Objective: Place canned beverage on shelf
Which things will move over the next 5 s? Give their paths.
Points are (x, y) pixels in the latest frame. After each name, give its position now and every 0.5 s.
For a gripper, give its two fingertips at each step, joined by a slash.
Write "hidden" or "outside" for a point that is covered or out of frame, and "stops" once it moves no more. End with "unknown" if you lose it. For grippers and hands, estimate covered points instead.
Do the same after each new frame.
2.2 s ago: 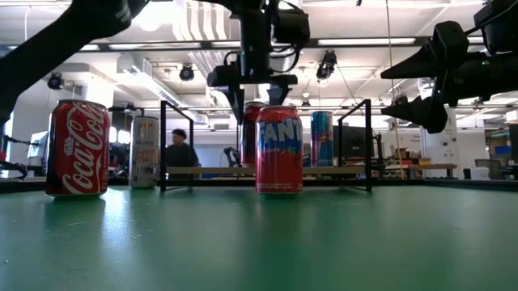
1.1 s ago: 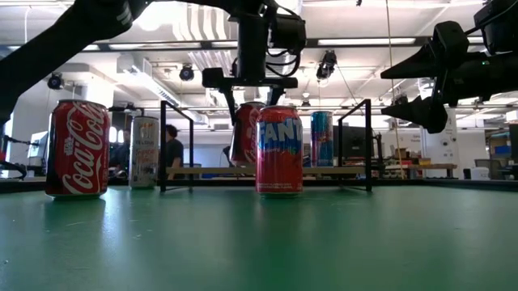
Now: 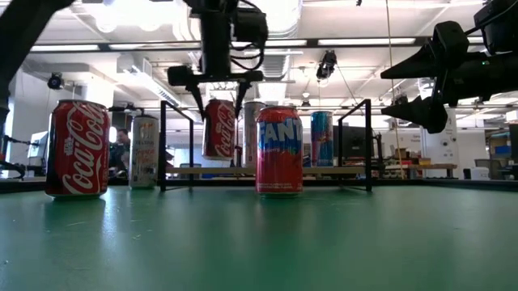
red Coca-Cola can: (219, 130) (215, 134) (214, 137) (216, 140) stops
robot's left gripper: (207, 121)/(235, 119) (203, 130)/(230, 126) (204, 132)/(229, 128) (206, 134)/(230, 129) (206, 139)/(231, 135) (200, 139)/(231, 134) (194, 114)/(228, 107) (143, 85)/(184, 88) (110, 94)/(153, 96) (119, 108)/(158, 110) (124, 128)/(161, 129)

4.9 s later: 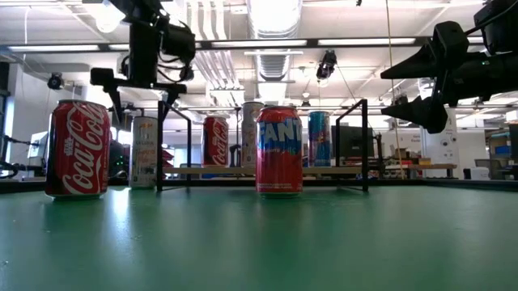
slim white Celsius can: (144, 153) (143, 153) (132, 146) (148, 133) (184, 119) (216, 118) (247, 121) (252, 124) (251, 128) stops
robot's left gripper: (123, 125)/(161, 126) (130, 132)/(162, 131) (122, 126)/(146, 127) (115, 106)/(145, 103) (163, 92)/(194, 90) (214, 92)/(243, 91) (240, 95)/(266, 92) (239, 105)/(264, 102) (238, 107)/(262, 104) (241, 113)/(265, 111) (237, 112)/(267, 109)

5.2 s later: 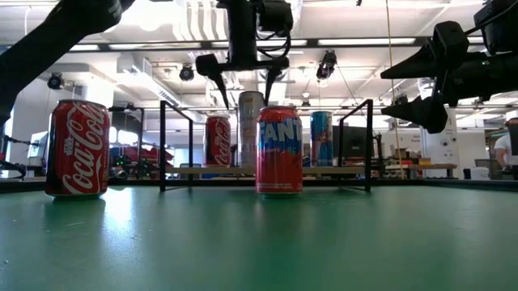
red Coca-Cola can: (79, 150) (79, 150) (79, 150) (79, 150) (79, 150) (79, 150) (109, 138) (147, 124) (185, 116) (207, 128) (210, 134)
robot's left gripper: (229, 109)/(265, 107) (222, 82)/(263, 76) (148, 54)/(206, 52) (57, 49)/(127, 74) (37, 84)/(101, 98) (45, 123)/(111, 126) (58, 136)/(114, 135) (92, 117)/(137, 115) (172, 108)/(205, 105) (197, 119)/(225, 116) (199, 126)/(227, 123)

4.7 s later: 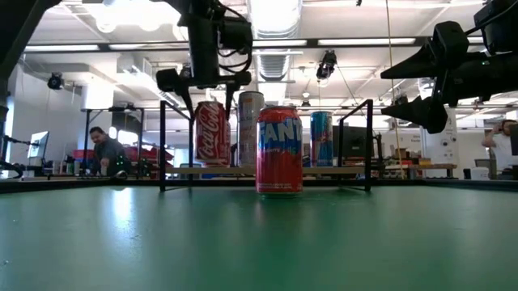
red Fanta can: (279, 151) (279, 151) (279, 151) (279, 151) (279, 151) (279, 151) (279, 151) (279, 151) (276, 151) (280, 147) (296, 133)
robot's left gripper: (198, 124)/(226, 122) (199, 127)/(227, 124) (198, 130)/(225, 127) (195, 130)/(227, 127) (189, 104)/(228, 100) (166, 47)/(222, 44) (166, 58)/(231, 52) (248, 108)/(306, 101) (245, 135)/(300, 133) (255, 141)/(296, 139) (273, 126)/(309, 119)

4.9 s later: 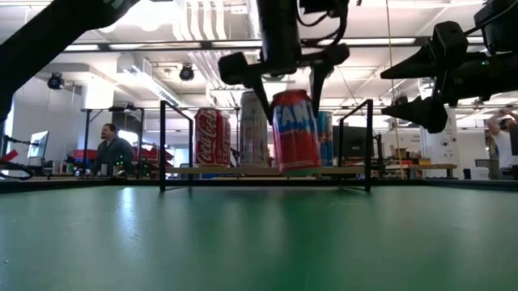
red Fanta can: (295, 133) (297, 136) (288, 144) (287, 152) stops
robot's left gripper: (274, 124)/(311, 118) (279, 129)/(313, 120) (267, 143)/(301, 139) (263, 144)/(308, 139) (232, 98)/(286, 94) (122, 34)/(203, 45) outside outside outside outside (115, 89)/(158, 93)

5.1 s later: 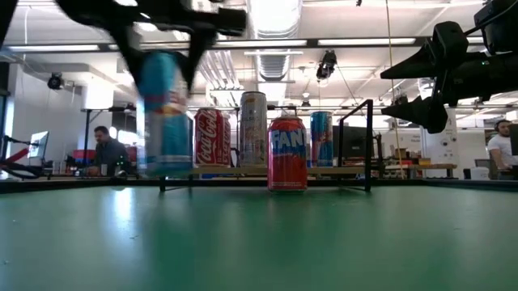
blue Red Bull can: (163, 114) (197, 122) (231, 130) (257, 138) (252, 144) (252, 148) stops
robot's left gripper: (144, 96)/(183, 97) (224, 122)/(254, 117) (253, 122)/(282, 114) (240, 125)/(269, 120) (235, 130)/(264, 126) (234, 135)/(269, 130) (231, 115)/(281, 105) (178, 70)/(221, 67) (99, 101)/(139, 100) (128, 116)/(158, 110) (141, 104)/(157, 82)

